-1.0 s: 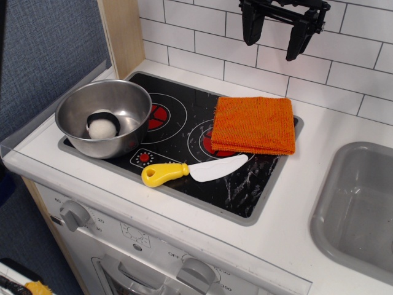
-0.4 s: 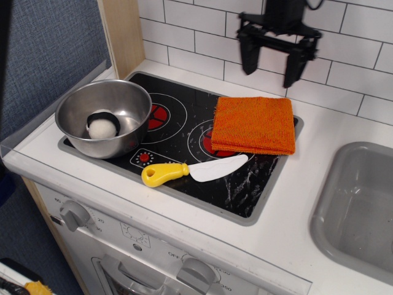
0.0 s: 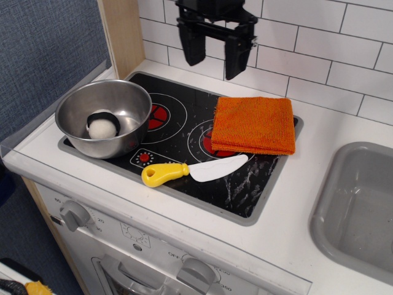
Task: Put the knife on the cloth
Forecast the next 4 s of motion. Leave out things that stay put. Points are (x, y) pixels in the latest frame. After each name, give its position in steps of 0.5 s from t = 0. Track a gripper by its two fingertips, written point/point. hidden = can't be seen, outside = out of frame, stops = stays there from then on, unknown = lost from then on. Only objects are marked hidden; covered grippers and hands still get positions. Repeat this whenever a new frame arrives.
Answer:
toy knife with yellow handle: (193, 170) (193, 170) (193, 170) (191, 183) (189, 176) (215, 133) (255, 94) (245, 112) (241, 117)
black robot gripper: (193, 65)/(230, 79) (157, 125)/(183, 144) (162, 167)/(181, 194) (168, 172)/(186, 202) (174, 182)/(185, 194) (201, 142)/(214, 153) (239, 95)/(257, 101) (236, 101)/(256, 108) (230, 101)/(269, 114)

